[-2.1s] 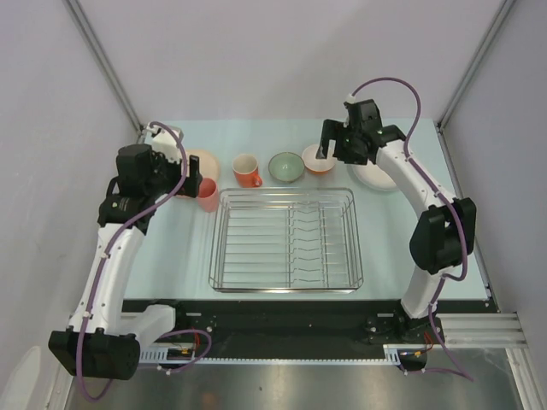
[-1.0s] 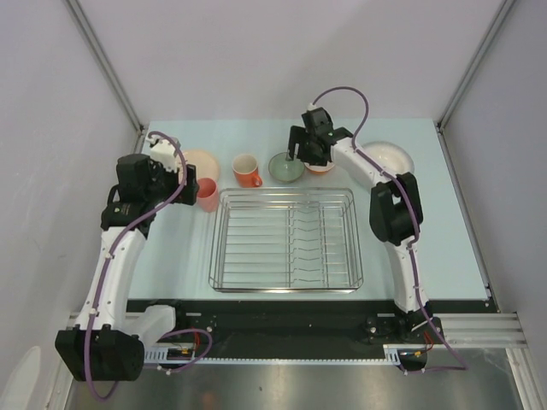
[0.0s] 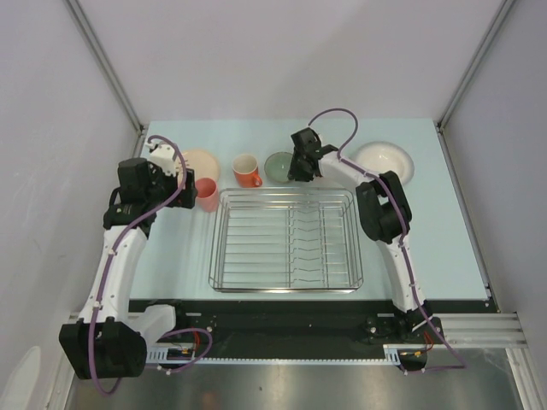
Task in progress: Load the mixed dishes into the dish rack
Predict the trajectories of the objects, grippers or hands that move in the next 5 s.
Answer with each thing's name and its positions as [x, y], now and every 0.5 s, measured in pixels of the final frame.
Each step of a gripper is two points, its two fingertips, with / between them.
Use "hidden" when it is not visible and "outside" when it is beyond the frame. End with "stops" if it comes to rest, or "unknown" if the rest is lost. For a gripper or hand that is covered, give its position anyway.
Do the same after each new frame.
green bowl: [282, 167] [280, 171] [292, 158] [321, 181] [338, 214] [336, 222] stops
orange and white bowl: [319, 160] [319, 160] [319, 160] hidden [319, 160] [319, 160] [319, 160] [319, 160] [319, 160] [319, 160] [325, 143]
robot's right gripper: [290, 177]/[296, 179] [293, 176]/[295, 176] [307, 135]/[310, 135] [347, 175]/[350, 174] [360, 203]/[363, 201] [344, 217]/[354, 209] [315, 204]/[342, 189] [352, 136]/[380, 148] [333, 155]/[353, 162] [326, 160]/[342, 165] [327, 164]/[329, 164]

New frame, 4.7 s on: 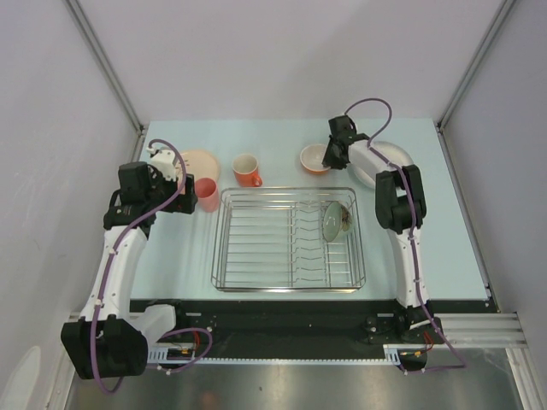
orange and white bowl: [317, 159] [330, 134] [337, 162] [337, 215] [341, 251] [344, 266] [343, 266] [341, 267] stops
robot's right gripper: [326, 165]/[331, 167] [334, 157]/[336, 158] [358, 151]/[361, 151] [357, 210]/[360, 209] [362, 260]/[365, 259] [363, 263]/[366, 262] [363, 259]/[366, 258] [346, 268]/[361, 259] [332, 226]/[368, 226] [422, 179]/[437, 205] [393, 184]/[400, 206]

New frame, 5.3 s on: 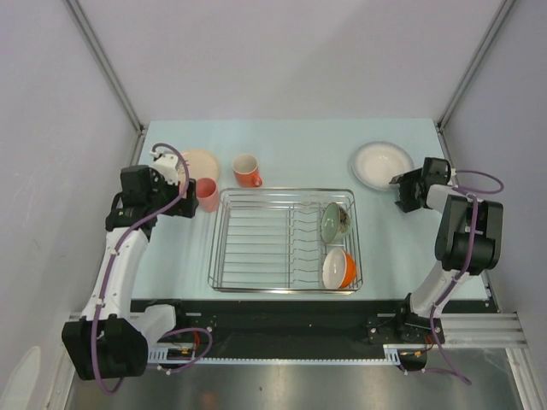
white plate: [382, 166] [382, 166] [384, 167] [373, 160] [350, 147] [325, 170] [310, 191] [312, 190] [313, 190] [311, 189] [307, 188]
robot's left gripper: [168, 196]/[197, 202] [167, 208]/[196, 216] [170, 219]/[197, 229] stops
robot's right gripper: [392, 183]/[397, 202] [391, 182]/[394, 191] [393, 182]/[395, 187] [397, 140]/[397, 140] [357, 132]/[357, 132] [332, 139]/[332, 139] [302, 179]/[302, 179] [295, 179]/[295, 178] [301, 176]/[301, 176] [295, 180]/[295, 179] [291, 180]/[291, 180]

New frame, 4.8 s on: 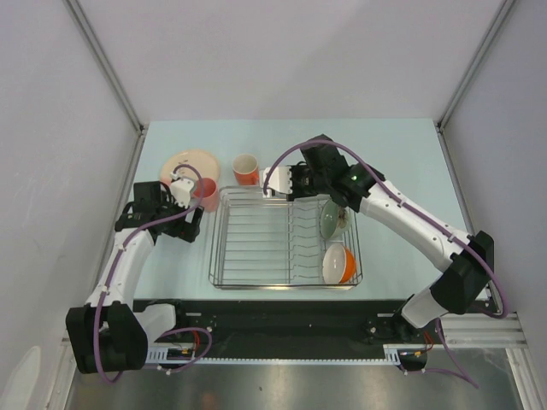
white plate: [308, 189] [306, 187] [310, 187] [313, 186] [315, 187] stops
robot's left gripper: [173, 221]/[198, 231] [173, 222]/[198, 233] [172, 222]/[198, 233] [172, 222]/[198, 233] [172, 222]/[198, 233] [172, 222]/[198, 233] [172, 223]/[198, 233] [178, 223]/[202, 233] [188, 223]/[210, 235] [192, 220]/[213, 234] [194, 219]/[215, 233]
robot's right gripper: [291, 180]/[291, 180] [299, 176]/[299, 176] [298, 177]/[298, 176] [296, 183]/[296, 182] [317, 183]/[317, 183] [308, 189]/[309, 186] [302, 214]/[308, 182] [304, 190]/[322, 157] [336, 162]/[369, 155] [358, 184]/[390, 188] [347, 185]/[378, 190]

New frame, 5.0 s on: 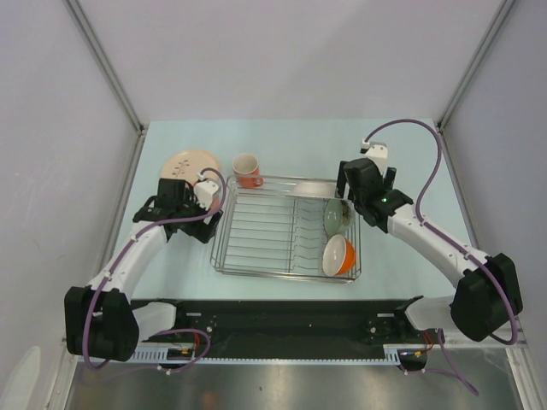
robot's left gripper: [194, 219]/[215, 233] [194, 219]/[215, 233] [190, 203]/[214, 220] [156, 171]/[186, 173] [143, 183]/[171, 180] [145, 190]/[170, 186] [154, 196]/[178, 194] [153, 194]/[178, 193] [142, 199]/[166, 195] stops
robot's right gripper: [345, 186]/[376, 190] [351, 181]/[382, 185] [364, 162]/[397, 170] [290, 149]/[321, 145] [208, 161]/[230, 149] [202, 168]/[221, 160] [196, 184]/[217, 174] [192, 193]/[214, 181] [183, 217]/[200, 198] [196, 206]/[207, 194] [202, 200]/[202, 200]

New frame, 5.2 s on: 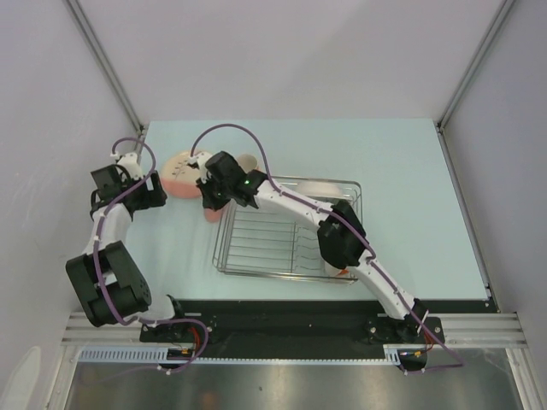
green bowl: [340, 216] hidden hidden [359, 222] stops
orange and white bowl: [340, 255] [363, 260] stops
white plate: [320, 189] [335, 193] stops
pink cup: [214, 206] [226, 224] [208, 222] [235, 183] [225, 183] [217, 186] [208, 187] [211, 185] [228, 196] [237, 201] [259, 199]
wire dish rack: [289, 228] [311, 234] stops
robot's left gripper: [140, 199]/[165, 196] [140, 199]/[166, 196] [141, 198]/[166, 194] [166, 184]/[181, 185] [186, 188]/[191, 194] [199, 191]/[203, 200] [203, 194]/[206, 200] [205, 191]/[207, 197] [225, 202]/[232, 210] [224, 201]/[232, 209] [244, 197]/[254, 208]
robot's right gripper: [208, 205]/[208, 205] [218, 228]/[218, 227] [195, 215]/[195, 215] [239, 172]/[239, 172] [231, 172]/[231, 172] [226, 176]/[226, 177] [213, 175]/[213, 176] [222, 174]/[229, 185] [247, 165]/[271, 157] [254, 184]/[281, 171] [284, 162]/[314, 153]

